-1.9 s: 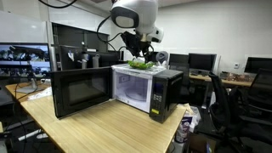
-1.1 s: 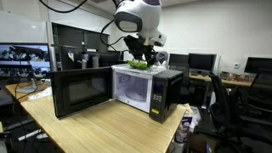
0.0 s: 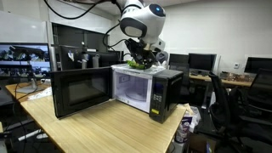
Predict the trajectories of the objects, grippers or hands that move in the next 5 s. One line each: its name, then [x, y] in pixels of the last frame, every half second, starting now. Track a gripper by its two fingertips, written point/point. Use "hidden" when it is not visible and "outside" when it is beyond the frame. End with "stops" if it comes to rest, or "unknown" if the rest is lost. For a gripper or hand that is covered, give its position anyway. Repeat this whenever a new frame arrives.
green noodle packet: [140, 65] [139, 64] [139, 64] [139, 64] [140, 62] [142, 59] [142, 57] [140, 56] [138, 53] [136, 55] [133, 54]
gripper: [144, 68]/[138, 58] [143, 68]/[137, 57] [142, 67]/[139, 61] [141, 65]/[141, 64] [142, 63]/[142, 63] [143, 56]/[142, 55] [140, 51]/[140, 51] [137, 48]/[136, 48] [134, 43]/[134, 43] [131, 47]/[131, 46] [127, 44]/[127, 44]

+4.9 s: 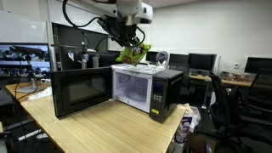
green noodle packet: [133, 54] [130, 51] [128, 59] [127, 57] [127, 55] [125, 55] [124, 56] [122, 57] [120, 55] [122, 50] [121, 57]
gripper: [127, 45]/[127, 45] [123, 43]/[123, 43] [121, 55]/[121, 54] [119, 57]/[119, 56] [117, 49]/[117, 49] [115, 45]/[114, 45] [112, 48]/[112, 48] [110, 52]/[110, 52] [107, 50]/[107, 49] [109, 39]/[109, 39] [108, 47]/[108, 47]

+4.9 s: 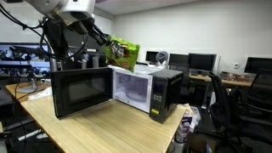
green noodle packet: [122, 54] [120, 68] [126, 74] [128, 76] [127, 77] [126, 77] [127, 78] [127, 79] [128, 79] [132, 79] [132, 94]
gripper: [109, 44]/[108, 44] [108, 57]/[108, 57] [115, 66]/[115, 66] [116, 66]/[116, 66] [114, 66]/[114, 66] [118, 69]/[117, 69] [120, 71]/[120, 71] [121, 72]/[120, 72] [121, 72]/[120, 71] [126, 69]/[126, 69] [132, 71]/[129, 67]

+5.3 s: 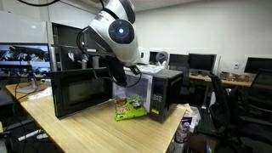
gripper: [134, 72]/[129, 65] [134, 80]/[125, 68] [131, 86]/[123, 74] [132, 94]/[126, 81] [131, 102]/[125, 86] [130, 106]/[126, 90] [131, 112]/[127, 95] [135, 116]/[131, 99] [140, 111]/[135, 95] [137, 111]/[132, 96] [137, 114]/[134, 99]

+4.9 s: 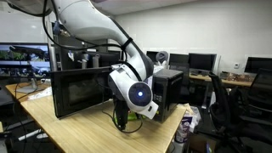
green noodle packet: [129, 110] [129, 110] [129, 110] hidden hidden hidden [120, 108] [117, 107] [116, 107] [114, 109] [111, 112]
gripper: [137, 114]/[134, 99] [139, 114]/[136, 98] [134, 115]/[132, 99] [132, 116]/[131, 100] [134, 118]/[133, 103] [136, 117]/[135, 101] [133, 110]/[131, 97] [132, 104]/[131, 98] [131, 100]/[131, 100] [131, 96]/[131, 96] [131, 103]/[131, 103]

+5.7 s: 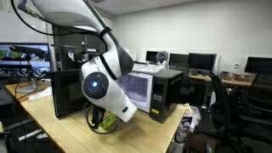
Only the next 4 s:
green noodle packet: [107, 117] [109, 118] [112, 118] [111, 118] [110, 114] [109, 112] [110, 116] [112, 119] [112, 122]
gripper: [127, 110]/[127, 110] [126, 112]/[126, 112] [128, 119]/[129, 119] [129, 117]/[129, 117] [126, 101]/[126, 100] [121, 99]/[123, 95] [115, 115]/[124, 101] [101, 122]/[112, 105] [98, 118]/[110, 101]

